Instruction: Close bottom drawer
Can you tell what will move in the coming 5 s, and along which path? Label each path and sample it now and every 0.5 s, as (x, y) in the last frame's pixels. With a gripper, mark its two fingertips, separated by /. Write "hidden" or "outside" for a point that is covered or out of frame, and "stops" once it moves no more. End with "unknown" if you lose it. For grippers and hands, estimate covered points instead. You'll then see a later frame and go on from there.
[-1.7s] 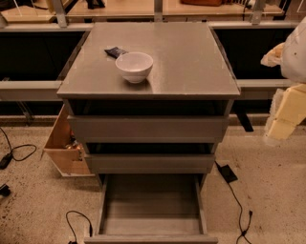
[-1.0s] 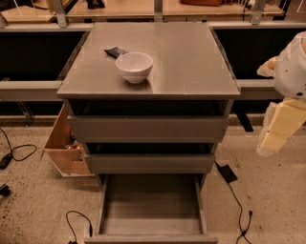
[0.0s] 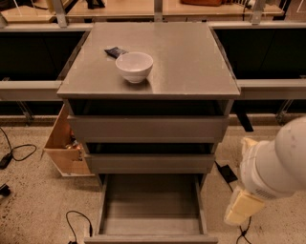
robot gripper with yellow fingers: (244, 141)/(230, 222) (235, 163)/(220, 233) (225, 185)/(209, 242) (208, 218)/(196, 242) (202, 233)/(191, 242) (200, 238)/(189, 242) (198, 242)/(187, 242) (194, 242)/(187, 242) (187, 242)/(185, 242) (186, 242)/(185, 242) (180, 242)/(179, 242)

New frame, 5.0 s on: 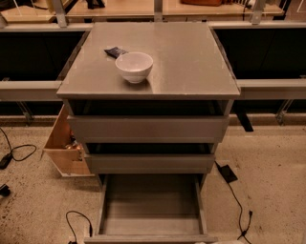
grey wooden drawer: (151, 210) (151, 210) (151, 209) (151, 209) (151, 207) (151, 206) (151, 203) (151, 201) (151, 197) (151, 194) (151, 191)
robot gripper with yellow fingers: (180, 242)/(179, 242) (175, 242)/(175, 242) (172, 242)/(172, 242) (170, 242)/(170, 242) (169, 242)/(169, 242) (169, 240)/(169, 241) (169, 236)/(169, 238) (169, 231)/(169, 233) (170, 225)/(170, 227) (170, 222)/(170, 224) (171, 216)/(171, 218)

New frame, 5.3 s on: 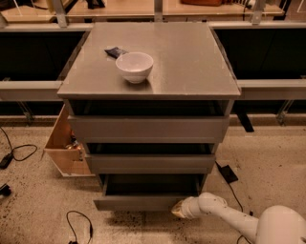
grey wooden drawer: (151, 190) (151, 188) (151, 187) (151, 186) (151, 186) (151, 186) (151, 185) (151, 183) stops
robot gripper with yellow fingers: (172, 210)/(172, 212) (172, 207)/(172, 209) (173, 202)/(173, 204) (173, 200)/(173, 203) (174, 200)/(174, 203) (174, 199)/(173, 205) (175, 197)/(171, 213) (180, 188)/(171, 218) (179, 188)/(171, 214) (180, 209)/(178, 217) (192, 214)/(192, 216)

